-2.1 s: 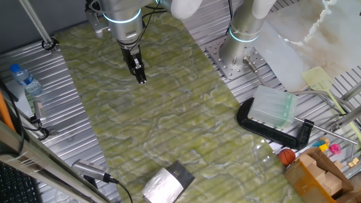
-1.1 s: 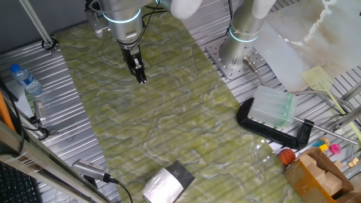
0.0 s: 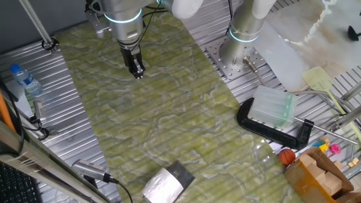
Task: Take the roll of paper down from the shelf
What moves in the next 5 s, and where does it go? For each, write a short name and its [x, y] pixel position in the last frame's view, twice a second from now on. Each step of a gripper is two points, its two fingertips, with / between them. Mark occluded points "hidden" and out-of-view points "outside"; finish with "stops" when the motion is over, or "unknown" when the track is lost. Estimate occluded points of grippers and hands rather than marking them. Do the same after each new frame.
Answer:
gripper: [139, 80]/[134, 72] [136, 77]/[136, 77] [135, 78]/[135, 78] [135, 82]/[135, 82] [133, 87]/[133, 87] [134, 99]/[134, 99] [134, 109]/[134, 109] [133, 111]/[133, 111] stops

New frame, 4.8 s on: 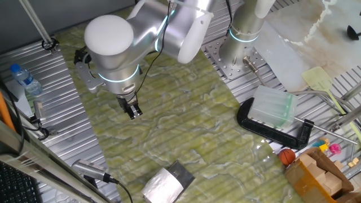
gripper: [132, 113]/[132, 113] [132, 113]/[132, 113] [132, 113]/[132, 113] [131, 114]/[131, 114] [131, 114]/[131, 114] [132, 114]/[132, 114] [133, 120]/[133, 120] [131, 137]/[125, 131] [126, 151]/[118, 143] stops

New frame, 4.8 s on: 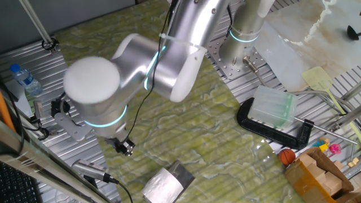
gripper: [126, 151]/[118, 144] [132, 156]/[120, 147] [147, 166]/[131, 150] [162, 170]/[146, 153] stops

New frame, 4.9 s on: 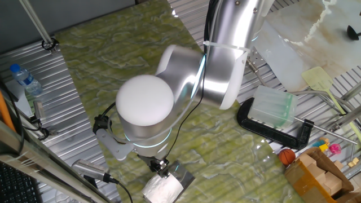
gripper: [160, 170]/[146, 156] [160, 173]/[146, 154] [160, 172]/[147, 153] [161, 171]/[147, 152] [162, 173]/[147, 155] [172, 189]/[158, 169] [172, 192]/[158, 172] [170, 194]/[156, 175] [170, 199]/[152, 176] [169, 198]/[151, 175] [168, 196]/[150, 174]

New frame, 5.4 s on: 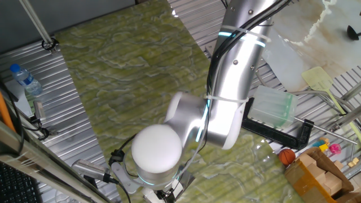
white paper roll: [162, 188] [162, 188] [162, 188] [162, 188] [162, 188] [162, 188] [162, 188] [162, 188] [163, 186] [164, 184] [167, 181]
gripper: [168, 198]/[150, 176] [169, 197]/[151, 175] [169, 198]/[151, 176] [172, 196]/[154, 174] [170, 195]/[156, 177] [171, 195]/[157, 177] [170, 196]/[157, 178] [169, 195]/[156, 179] [170, 191]/[158, 176] [171, 188]/[158, 172] [174, 185]/[161, 169]

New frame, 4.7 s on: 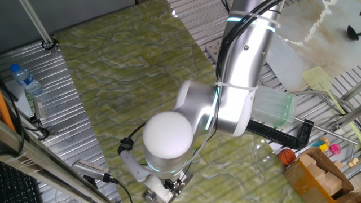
white paper roll: [165, 183] [168, 180] [172, 177] [176, 175] [180, 172] [182, 167] [185, 161] [187, 158] [188, 151] [185, 136] [172, 126]
gripper: [172, 188]/[159, 172] [175, 184]/[163, 169] [179, 180]/[166, 165] [185, 175]/[172, 160] [188, 173]/[175, 158] [189, 172]/[176, 157] [191, 163]/[177, 149] [194, 162]/[180, 148] [196, 156]/[182, 142] [196, 143]/[181, 131] [184, 132]/[170, 119]

